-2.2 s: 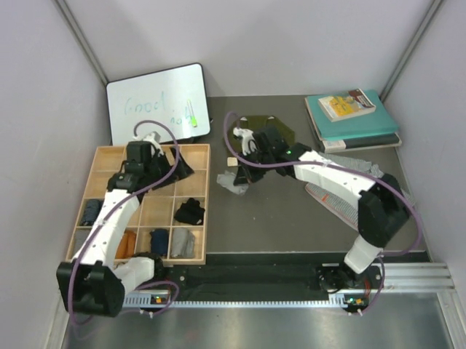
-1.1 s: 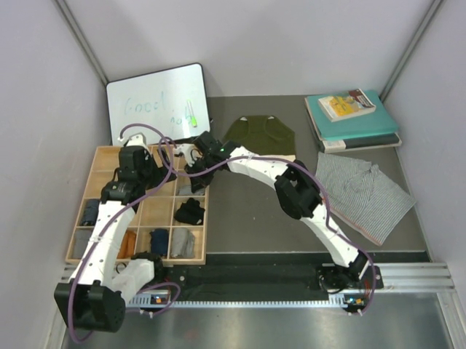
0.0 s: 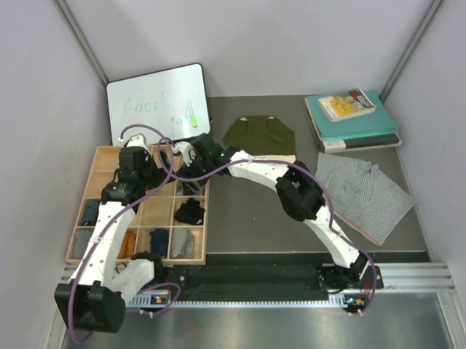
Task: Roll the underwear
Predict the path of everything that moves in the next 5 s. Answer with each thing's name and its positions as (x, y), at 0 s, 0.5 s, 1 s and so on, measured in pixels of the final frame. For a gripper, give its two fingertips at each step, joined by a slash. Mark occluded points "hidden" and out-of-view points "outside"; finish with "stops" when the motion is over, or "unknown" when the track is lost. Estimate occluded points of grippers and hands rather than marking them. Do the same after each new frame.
olive underwear with cream waistband: (260, 141) (260, 141) (260, 141) (260, 141) (260, 141) (259, 141) (267, 146) (263, 149) (254, 149) stops
robot's left gripper: (148, 180)/(172, 172) (150, 179)/(174, 172) (169, 175)/(192, 170) (181, 153)/(203, 148) (184, 157)/(206, 153) stops
robot's right gripper: (184, 195)/(192, 182) (188, 181)/(200, 168) (249, 147)/(265, 144) (283, 153)/(299, 155) (288, 153)/(298, 155) (291, 157)/(291, 157) (305, 163)/(305, 163) (281, 144)/(281, 144) (242, 158)/(242, 158) (239, 158)/(243, 157) (240, 155)/(255, 153)

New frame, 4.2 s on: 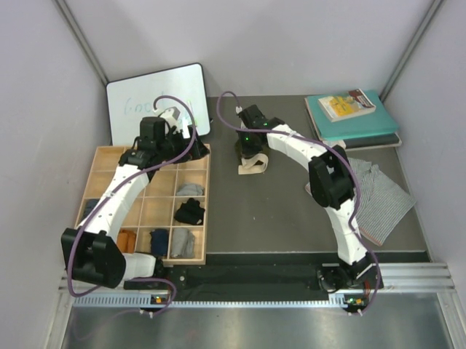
robot's left gripper: (187, 156)/(208, 151) (187, 157)/(208, 153) (187, 157)/(208, 153) (187, 158)/(208, 153) (188, 158)/(209, 154) (213, 165)/(233, 159) (226, 166)/(244, 160) (229, 164)/(246, 158) (230, 166)/(246, 160) stops
robot's right gripper: (241, 157)/(241, 157) (234, 159)/(247, 157) (256, 148)/(265, 148) (262, 157)/(266, 157) (266, 167)/(269, 167) (263, 167)/(271, 166) (270, 163)/(278, 163) (263, 167)/(278, 168) (267, 155)/(281, 158) (272, 165)/(276, 166) (269, 169)/(275, 169)

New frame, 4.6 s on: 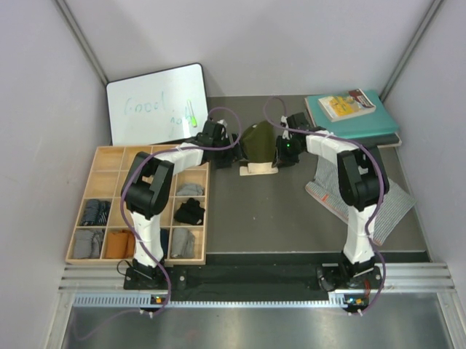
robot's left gripper: (232, 165)/(247, 159) (234, 165)/(249, 160) (236, 165)/(248, 160) (240, 163)/(249, 161) (241, 166)/(249, 164) (247, 166)/(250, 165) (244, 164)/(244, 164) (238, 166)/(238, 166) stops
robot's right gripper: (273, 167)/(276, 167) (267, 169)/(274, 169) (264, 167)/(278, 168) (267, 161)/(281, 164) (267, 162)/(281, 165) (267, 162)/(281, 165) (267, 164)/(281, 167) (267, 166)/(281, 169) (264, 167)/(278, 170) stops

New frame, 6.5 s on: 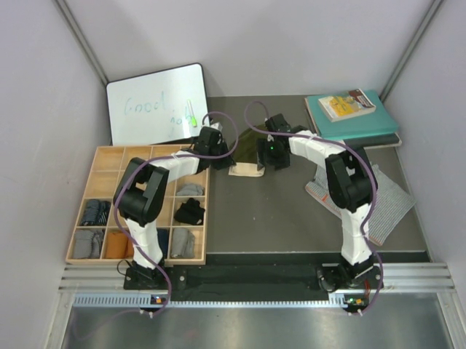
olive underwear with cream waistband: (249, 151) (248, 152) (247, 152) (246, 153) (250, 160) (258, 180) (261, 202) stops
robot's left gripper: (234, 164)/(234, 164) (231, 167)/(231, 167) (229, 169)/(232, 168) (223, 171)/(232, 169) (233, 173)/(233, 173) (244, 207)/(244, 207) (242, 224)/(242, 224) (242, 224)/(242, 224) (238, 225)/(238, 225) (235, 226)/(235, 226) (245, 216)/(245, 216)
robot's right gripper: (259, 170)/(274, 169) (257, 171)/(269, 171) (258, 174)/(258, 174) (259, 174)/(259, 174) (261, 177)/(261, 177) (276, 209)/(277, 209) (274, 213)/(277, 213) (271, 232)/(271, 232) (268, 231)/(268, 231) (268, 224)/(268, 224) (269, 226)/(269, 226)

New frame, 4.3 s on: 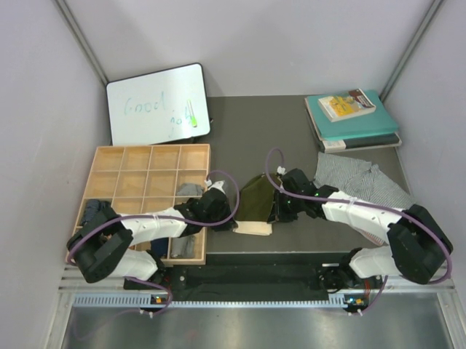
olive underwear with cream waistband: (256, 204) (258, 204) (264, 204) (267, 204) stops
robot's left gripper: (236, 226)/(236, 226) (237, 222)/(237, 222) (262, 219)/(262, 219) (267, 226)/(267, 226) (268, 228)/(268, 228) (268, 228)/(268, 228) (249, 220)/(265, 222) (243, 224)/(254, 224) (250, 226)/(259, 225) (262, 227)/(262, 227) (262, 228)/(262, 228)
robot's right gripper: (268, 221)/(268, 221) (269, 226)/(269, 226) (268, 226)/(268, 226) (273, 226)/(276, 226) (270, 217)/(284, 220) (268, 217)/(274, 219) (270, 219)/(270, 219) (270, 219)/(270, 219) (270, 219)/(270, 219) (269, 216)/(278, 217) (264, 201)/(278, 202)

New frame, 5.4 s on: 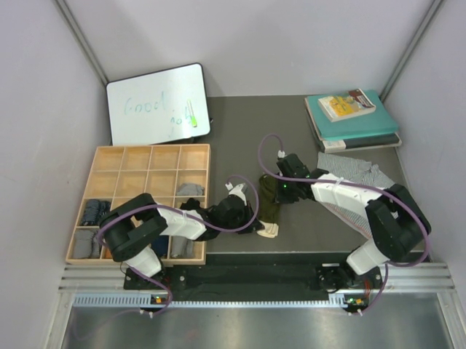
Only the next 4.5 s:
robot's left gripper: (262, 228)/(262, 228) (262, 228)/(262, 228) (263, 228)/(263, 228) (265, 229)/(265, 229) (266, 229)/(266, 229) (266, 229)/(266, 229) (264, 229)/(265, 229) (260, 228)/(260, 228) (255, 231)/(255, 231) (249, 235)/(249, 235)
robot's right gripper: (275, 201)/(275, 201) (281, 200)/(281, 200) (276, 198)/(288, 199) (259, 169)/(272, 168) (259, 182)/(269, 181) (266, 181)/(266, 181) (269, 178)/(271, 178) (276, 171)/(291, 170) (255, 227)/(267, 212) (250, 246)/(258, 228)

